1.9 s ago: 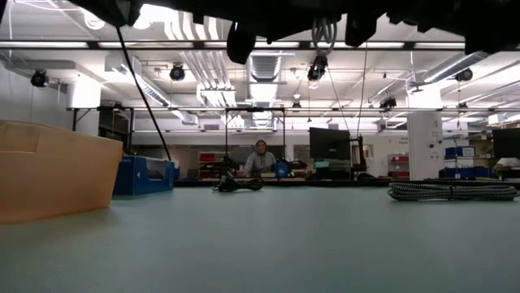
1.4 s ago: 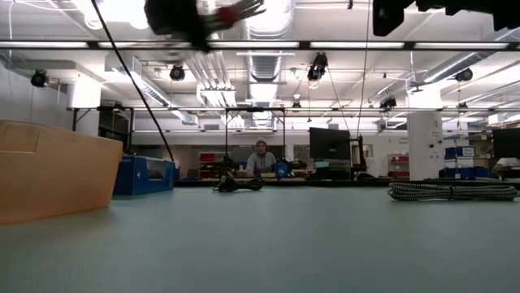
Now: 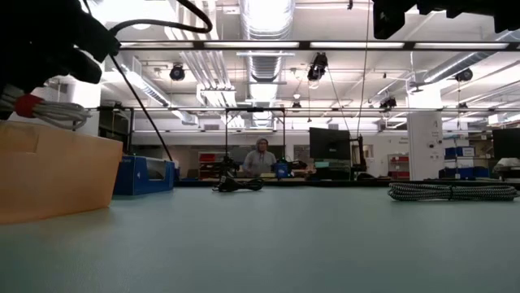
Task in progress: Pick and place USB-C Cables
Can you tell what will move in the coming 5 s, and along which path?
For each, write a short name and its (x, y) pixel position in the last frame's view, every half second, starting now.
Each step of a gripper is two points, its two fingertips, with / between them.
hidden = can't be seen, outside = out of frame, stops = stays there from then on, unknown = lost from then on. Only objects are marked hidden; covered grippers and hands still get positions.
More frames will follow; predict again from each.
white cable bundle with red tie: (39, 111) (45, 108) (38, 114) (39, 129) (39, 133) (37, 137) hidden hidden hidden hidden hidden
left gripper: (2, 120)/(11, 118) (8, 120)/(18, 119) (2, 124)/(10, 123) (5, 140)/(15, 138) (5, 145)/(15, 143) (3, 150)/(13, 148) (2, 161)/(11, 160) (2, 173)/(10, 171) (2, 175)/(10, 173) stops

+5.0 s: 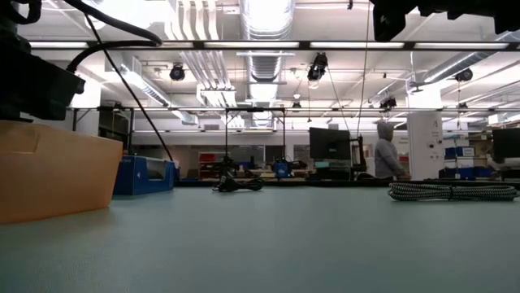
left gripper: (1, 178)/(8, 177) (1, 178)/(8, 177) (0, 180)/(12, 177) (0, 181)/(16, 177) (0, 149)/(12, 143) (56, 88)/(62, 81) (175, 48)/(181, 46) (210, 99)/(220, 99) (246, 151)/(258, 152) (232, 167)/(245, 168) (228, 173)/(245, 175)

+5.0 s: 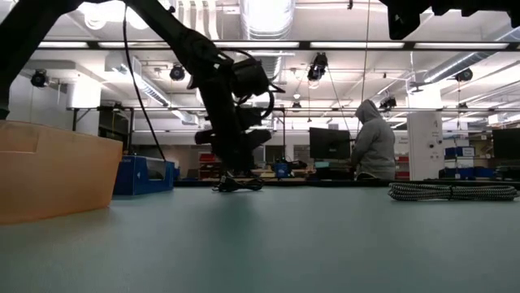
black cable bundle: (238, 184) (238, 184) (237, 184) (240, 181) (254, 131) (234, 83) (179, 52) (81, 70) (44, 102) (39, 124) hidden
left gripper: (228, 173)/(245, 175) (227, 190)/(241, 187) (228, 190)/(237, 188) (232, 186)/(241, 185) (248, 136)/(256, 133) (222, 92)/(230, 89) (155, 67)/(162, 65) (60, 80)/(71, 78) (17, 106)/(29, 104) (10, 139)/(21, 137) (8, 158)/(19, 156)

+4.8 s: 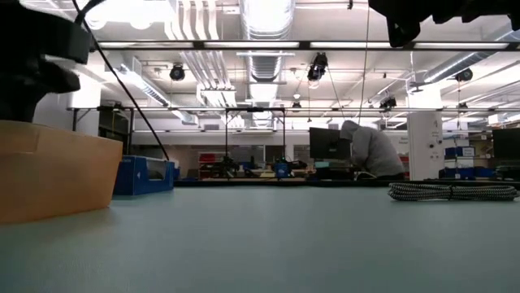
black-and-white braided cable bundle: (453, 192) (453, 192) (453, 192) (453, 192) (453, 192) (453, 192) (453, 192) (453, 192) (452, 192) (451, 190) (416, 173)
left gripper: (8, 155)/(19, 153) (7, 163)/(19, 161) (5, 170)/(21, 168) (2, 166)/(27, 163) (5, 135)/(32, 136) (115, 51)/(127, 49) (173, 15)/(177, 9) (175, 14)/(180, 8) (176, 13)/(181, 7) (178, 9)/(184, 4) outside
right gripper: (369, 5)/(370, 2) (369, 5)/(370, 2) (369, 6)/(370, 2) (369, 6)/(370, 2) (369, 7)/(370, 3) (374, 66)/(373, 62) (422, 133)/(410, 132) (450, 183)/(434, 179) (447, 200)/(436, 195) (442, 198)/(435, 194) (406, 176)/(399, 171)

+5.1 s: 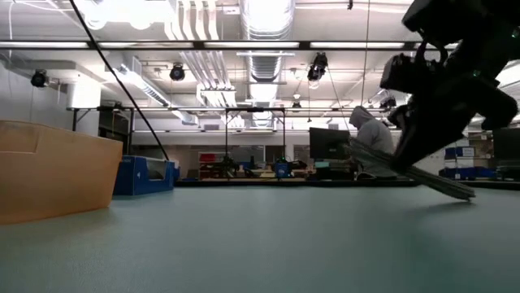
black-and-white braided cable bundle: (407, 169) (351, 87) (342, 64) (334, 41) (327, 22) (328, 21) (329, 19) (328, 23) (297, 36) (213, 33) (93, 60)
left gripper: outside outside outside outside (325, 2)/(321, 0) (328, 2)/(324, 1) (330, 2)/(326, 3) (331, 4)/(328, 6) (309, 14)/(311, 11) (223, 21)/(228, 18) (75, 63)/(83, 61)
right gripper: (397, 172)/(391, 166) (340, 84)/(337, 80) (335, 57)/(333, 53) (330, 30)/(328, 27) (327, 8)/(324, 5) (328, 6)/(326, 4) (330, 5)/(327, 2) (337, 5)/(334, 1) outside outside outside

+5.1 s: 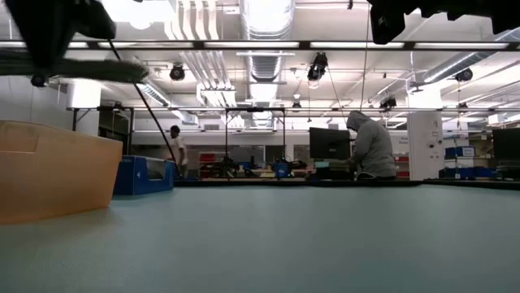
black-and-white braided cable bundle: (67, 68) (44, 117) hidden hidden hidden hidden hidden hidden hidden hidden hidden
left gripper: (43, 73)/(51, 71) (14, 118)/(23, 116) (16, 152)/(26, 151) (18, 174)/(28, 171) (18, 177)/(30, 174) (11, 172)/(34, 168) (5, 164)/(28, 161) (11, 140)/(37, 138) (158, 52)/(164, 46) (155, 58)/(160, 52) (140, 70)/(144, 64)
right gripper: outside outside outside outside outside outside outside outside (369, 2)/(370, 0) (358, 28)/(359, 23) (377, 38)/(379, 33)

